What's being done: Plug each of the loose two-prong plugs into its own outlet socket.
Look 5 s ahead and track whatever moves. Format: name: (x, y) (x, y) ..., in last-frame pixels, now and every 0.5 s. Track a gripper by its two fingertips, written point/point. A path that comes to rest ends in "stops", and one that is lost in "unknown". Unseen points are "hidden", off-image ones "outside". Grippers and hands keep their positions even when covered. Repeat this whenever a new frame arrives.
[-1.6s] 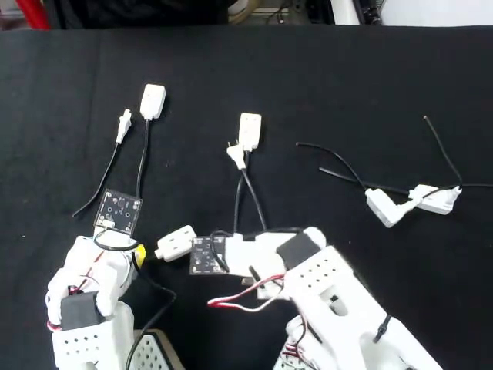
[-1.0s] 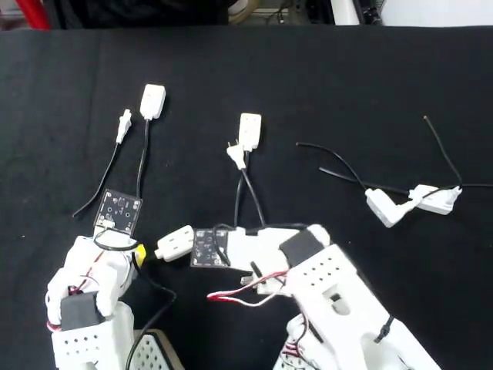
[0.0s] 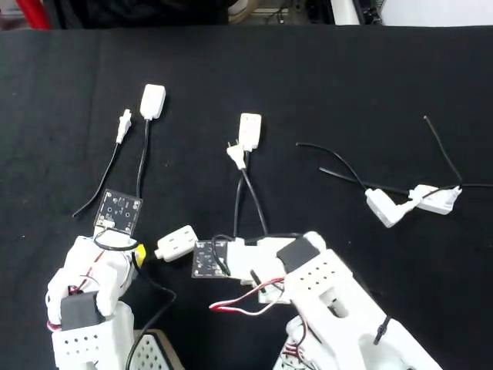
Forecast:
white two-prong plug: (259, 284) hidden hidden (258, 279) hidden hidden hidden (206, 232) (205, 216) (207, 221) (208, 227)
left gripper: (116, 237)/(143, 246) (116, 237)/(143, 246) (116, 237)/(143, 246) (116, 237)/(143, 245) (122, 217)/(156, 224) (135, 204)/(173, 213) (151, 205)/(189, 219) (160, 203)/(198, 218) (158, 200)/(197, 211) (146, 203)/(185, 211) (119, 206)/(158, 209)
right gripper: (256, 291)/(257, 277) (257, 292)/(258, 278) (257, 294)/(259, 280) (256, 289)/(257, 275) (232, 262)/(237, 249) (214, 247)/(221, 235) (209, 249)/(217, 237) (204, 239)/(213, 228) (203, 224)/(212, 213) (204, 228)/(213, 217) (204, 234)/(213, 223)

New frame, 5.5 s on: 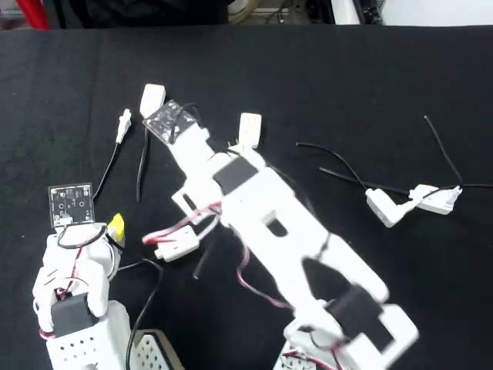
white outlet socket: (176, 243) (176, 245) (176, 245) (176, 245) (176, 245) (177, 246) (178, 247) (181, 249) (199, 247) (244, 248) (302, 238)
white two-prong plug: (210, 220) (193, 231) (190, 233) (190, 232) (190, 230) (189, 230) (189, 231) (191, 232) (213, 233) (249, 235) hidden
right gripper: (204, 224)/(215, 214) (187, 235)/(198, 226) (184, 236)/(195, 227) (184, 234)/(195, 225) (183, 232)/(195, 224) (183, 232)/(195, 224) (183, 232)/(194, 225) (184, 233)/(196, 226) (206, 233)/(219, 227) (255, 233)/(268, 230) (319, 225)/(331, 227)

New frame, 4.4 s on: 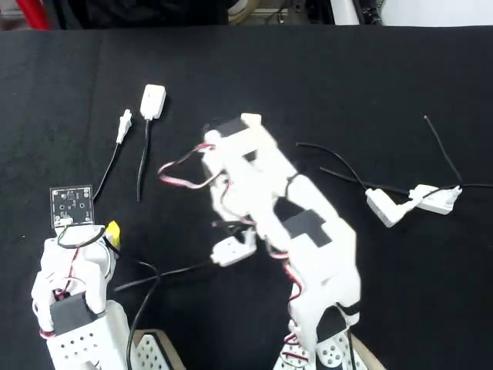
white outlet socket: (233, 250) (291, 240) (349, 229) (401, 222) (426, 224) stops
white two-prong plug: (249, 235) hidden hidden hidden hidden hidden (449, 223) stops
white outlet socket: (384, 207) (390, 204) (396, 200) (401, 197) stops
white two-prong plug: (409, 206) (414, 200) (418, 194) (422, 188) (422, 185) hidden (421, 186) stops
white outlet socket with plug: (435, 199) (438, 198) (440, 197) (443, 196) stops
right gripper: (242, 234)/(255, 230) (306, 226)/(318, 227) (371, 218)/(381, 224) (427, 212)/(437, 223) (441, 207)/(453, 220) (405, 173)/(430, 182) (275, 165)/(299, 158) (242, 163)/(263, 150) (237, 163)/(256, 150) (236, 163)/(253, 150) (238, 163)/(251, 152)

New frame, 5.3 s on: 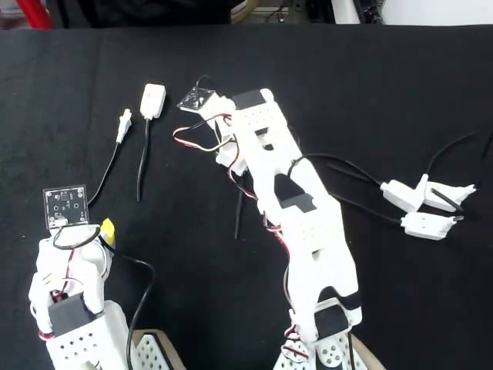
white outlet socket: (243, 135) (240, 134) (238, 134) (236, 134) (234, 134) (231, 134) (229, 134) stops
left gripper: (73, 222)/(108, 218) (73, 222)/(108, 218) (73, 222)/(108, 218) (73, 222)/(108, 218) (73, 222)/(108, 218) (73, 222)/(108, 218) (73, 222)/(108, 218) (74, 222)/(109, 218) (75, 221)/(110, 217) (72, 214)/(107, 202) (121, 190)/(157, 188)
right gripper: (239, 163)/(250, 153) (238, 161)/(249, 152) (237, 161)/(248, 152) (236, 162)/(247, 152) (235, 162)/(246, 153) (238, 162)/(249, 153) (241, 162)/(252, 153) (239, 167)/(250, 158) (217, 196)/(226, 186) (191, 224)/(199, 212) (184, 219)/(193, 207)

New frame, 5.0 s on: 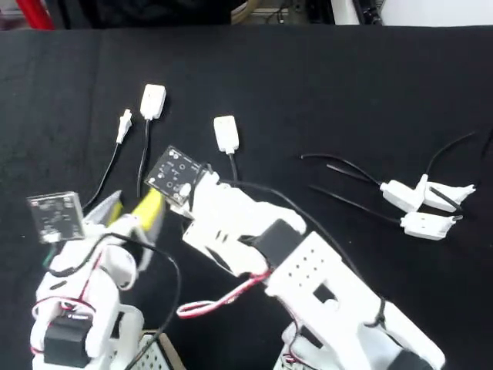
white two-prong plug: (185, 211) (187, 212) (188, 217) (190, 218) hidden hidden hidden hidden hidden hidden (266, 190)
left gripper: (121, 190)/(157, 188) (156, 198)/(193, 211) (142, 188)/(174, 200) (136, 197)/(171, 203) (108, 204)/(142, 205) (91, 208)/(125, 207) (91, 208)/(125, 207) (91, 208)/(125, 207) (90, 205)/(124, 203) (87, 198)/(123, 196) (97, 188)/(133, 186)
right gripper: (184, 219)/(193, 207) (186, 220)/(195, 208) (187, 224)/(196, 213) (189, 226)/(197, 214) (207, 223)/(217, 213) (218, 221)/(228, 211) (214, 220)/(224, 210) (211, 222)/(221, 212) (218, 219)/(228, 210) (232, 207)/(244, 198) (259, 193)/(272, 186)

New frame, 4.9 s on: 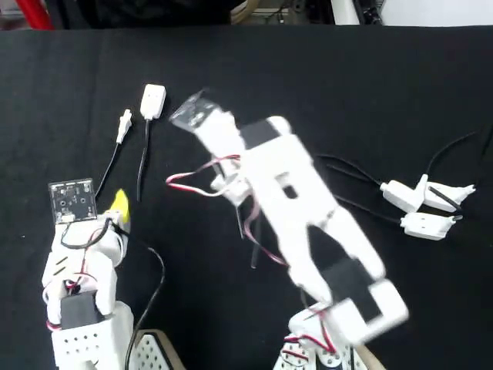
white two-prong plug: (250, 193) (327, 177) (362, 171) (367, 172) (370, 176) (370, 176) (370, 176) (361, 177) (361, 177) (360, 178) (355, 178)
white outlet socket: (226, 134) (226, 134) (226, 134) (226, 134) (227, 134) (227, 134) (227, 135) (225, 135) (225, 135) (222, 144) (216, 166)
left gripper: (85, 193)/(122, 190) (142, 170)/(181, 171) (187, 161)/(226, 165) (218, 162)/(253, 166) (220, 165)/(243, 167) (215, 171)/(223, 172) (193, 180)/(201, 181) (159, 215)/(168, 217) (175, 203)/(191, 208) (181, 202)/(197, 207) (172, 216)/(180, 218)
right gripper: (244, 197)/(257, 189) (321, 179)/(334, 175) (355, 173)/(369, 170) (360, 174)/(374, 170) (363, 177)/(377, 174) (363, 177)/(377, 174) (363, 177)/(377, 174) (354, 179)/(368, 176) (354, 179)/(368, 176) (353, 179)/(366, 176) (348, 180)/(362, 177)

